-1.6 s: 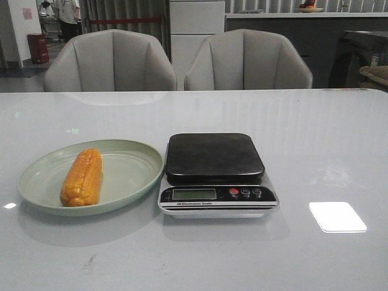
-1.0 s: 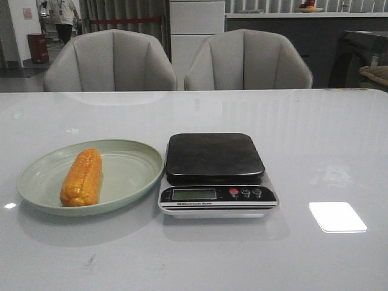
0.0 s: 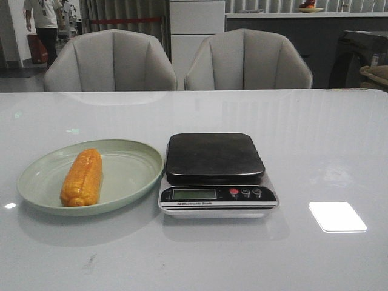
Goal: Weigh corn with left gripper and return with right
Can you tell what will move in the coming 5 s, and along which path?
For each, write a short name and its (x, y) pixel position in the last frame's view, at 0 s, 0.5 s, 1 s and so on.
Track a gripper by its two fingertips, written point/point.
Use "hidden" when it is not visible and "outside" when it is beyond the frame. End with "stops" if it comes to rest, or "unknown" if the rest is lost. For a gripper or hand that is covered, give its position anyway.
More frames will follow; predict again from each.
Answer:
orange corn cob: (82, 178) (82, 178) (82, 178) (82, 178) (82, 178) (93, 173) (140, 155) (187, 137) (207, 147) (209, 147) (210, 148)
robot's left gripper: outside outside outside outside (23, 131)/(72, 130) (59, 184)/(102, 183) (92, 168)/(111, 165) (185, 133)/(204, 130) (206, 150)/(238, 145) (186, 108)/(222, 105) (81, 50)/(123, 44)

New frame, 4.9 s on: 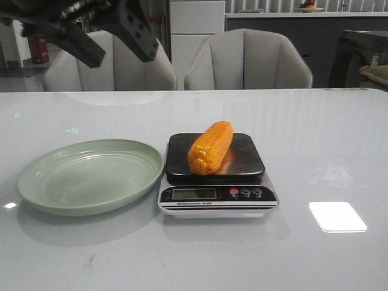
orange corn cob: (210, 148) (210, 148) (210, 148) (210, 148) (210, 148) (210, 148) (210, 148) (210, 148) (209, 147) (168, 133) (128, 118)
robot's left gripper: (116, 66)/(156, 61) outside outside stops
robot's right gripper: outside outside outside outside outside outside outside (244, 73)/(298, 85) (194, 115)/(242, 123) (192, 166)/(230, 171) (134, 122)/(169, 127)

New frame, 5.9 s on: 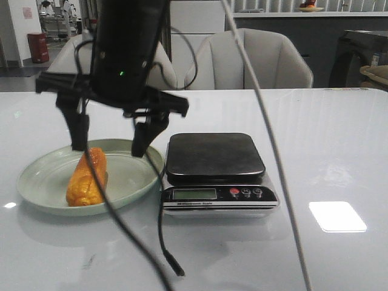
robot's right gripper: (81, 157)/(128, 163) (198, 71)/(241, 73) (319, 34)/(370, 37) outside stops

